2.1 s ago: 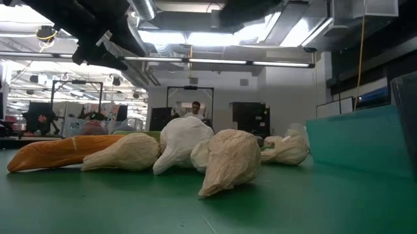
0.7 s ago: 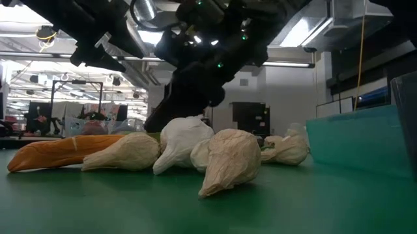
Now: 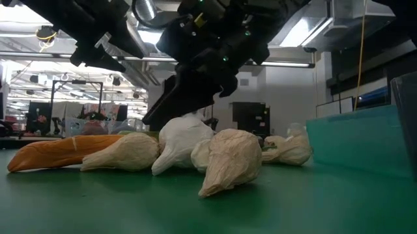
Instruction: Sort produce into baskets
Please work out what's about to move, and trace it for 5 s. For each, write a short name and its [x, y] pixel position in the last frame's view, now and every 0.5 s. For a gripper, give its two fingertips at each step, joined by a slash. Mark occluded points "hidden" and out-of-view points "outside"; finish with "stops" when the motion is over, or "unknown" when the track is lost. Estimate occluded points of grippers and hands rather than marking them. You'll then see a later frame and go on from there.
green cucumber: [147, 140] [147, 140] [147, 140] [151, 121] [229, 72] [314, 47] [371, 68] [381, 80] [376, 86] [374, 97] [376, 105]
long purple eggplant: hidden [250, 147] [261, 151] stops
red pepper: hidden [262, 158] [300, 160] stops
beige garlic bulb: [293, 150] [301, 150] [311, 148] stops
robot's left gripper: [126, 70]/[142, 57] [126, 70]/[142, 57] [126, 70]/[142, 57] [126, 70]/[142, 57] [109, 76]/[127, 64] [94, 87]/[112, 75] [92, 94]/[111, 82] stops
robot's right gripper: [151, 105]/[146, 109] [168, 132]/[161, 132] [168, 148]/[164, 145] [169, 118]/[166, 116] [246, 67]/[237, 70] [326, 26]/[313, 31] [384, 62]/[358, 56] [385, 64]/[358, 57] [380, 75]/[355, 69] [379, 91]/[354, 86] [377, 103]/[351, 98]

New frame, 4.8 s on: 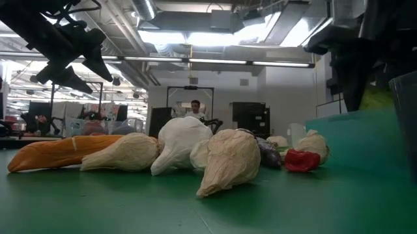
green cucumber: [377, 104] [376, 106] [362, 109] hidden hidden hidden hidden hidden hidden hidden hidden
long purple eggplant: [262, 151] [262, 151] [262, 151] [262, 151] [262, 151] [262, 151] [262, 151] [268, 151] [272, 151] stops
beige garlic bulb: [311, 148] [311, 148] [311, 148] [311, 148] [311, 148] [311, 148] [311, 148] [317, 149] [321, 149] stops
small cream garlic bulb: [276, 147] [276, 147] [276, 147] [276, 147] [276, 147] [276, 147] [276, 147] [284, 147] [290, 148] stops
robot's right gripper: [383, 101]/[357, 96] [381, 102]/[354, 98] [369, 103]/[338, 98] [367, 103]/[320, 94] [303, 33]/[267, 21] [251, 78]/[219, 58] [240, 105]/[205, 82] [242, 141]/[204, 118] [222, 127]/[192, 107] [193, 92]/[176, 83] [184, 95]/[174, 93]

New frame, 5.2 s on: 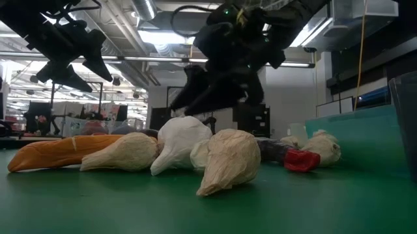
dark purple eggplant: [171, 141] [173, 138] [175, 135] [177, 131] [207, 56] hidden hidden hidden hidden hidden hidden
robot's left gripper: [92, 91]/[111, 81] [92, 91]/[111, 81] [92, 91]/[111, 81] [92, 91]/[111, 82] [92, 91]/[111, 81] [92, 91]/[111, 81] [92, 91]/[111, 81] [92, 91]/[111, 81] [92, 91]/[111, 81] [91, 93]/[110, 84] [87, 102]/[107, 93]
robot's right gripper: [185, 99]/[173, 95] [174, 125]/[162, 120] [183, 145]/[171, 140] [182, 127]/[173, 124] [200, 48]/[187, 51] outside outside outside outside outside outside

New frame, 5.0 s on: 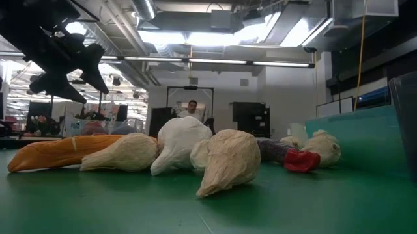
long purple eggplant: [272, 151] [272, 151] [272, 151] [272, 151] [272, 151] [272, 151] [272, 151] [272, 151] [280, 145] [293, 136] [294, 137]
robot's right gripper: outside outside outside outside outside outside outside [234, 55]/[246, 61] [247, 124]/[260, 121] [252, 136]/[264, 133] [260, 122]/[268, 121]

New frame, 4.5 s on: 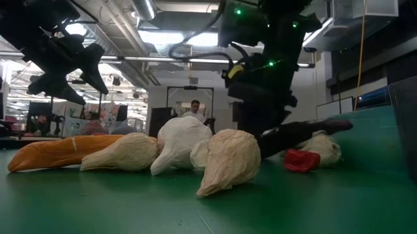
long purple eggplant: [293, 136] [294, 137] [294, 138] [281, 122] [254, 90] hidden hidden hidden hidden hidden hidden
robot's right gripper: [252, 136]/[264, 133] [260, 122]/[268, 121] [273, 131]/[281, 129] [273, 129]/[277, 128] [235, 50]/[236, 58] outside outside outside outside outside outside

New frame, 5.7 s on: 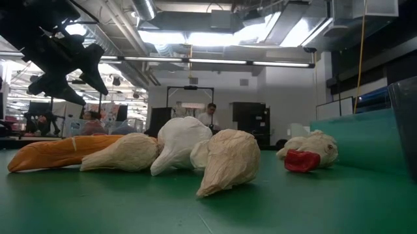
small cream garlic bulb: [295, 148] [295, 148] [295, 148] [295, 148] [295, 148] [295, 148] [294, 148] [290, 146] [281, 132] [292, 107] [304, 95]
robot's left gripper: [86, 104]/[107, 94] [86, 104]/[107, 94] [86, 104]/[107, 94] [86, 105]/[107, 94] [86, 105]/[107, 94] [86, 105]/[107, 94] [86, 105]/[107, 94] [86, 105]/[107, 94] [86, 105]/[107, 94] [83, 109]/[105, 100] [81, 114]/[103, 104]
robot's right gripper: outside outside [306, 39]/[307, 45] [283, 84]/[286, 90] [280, 104]/[282, 114] [289, 122]/[290, 130] [301, 138]/[298, 141] [300, 143]/[297, 143] [286, 127]/[284, 128] [282, 88]/[284, 90] [301, 95]/[307, 96]

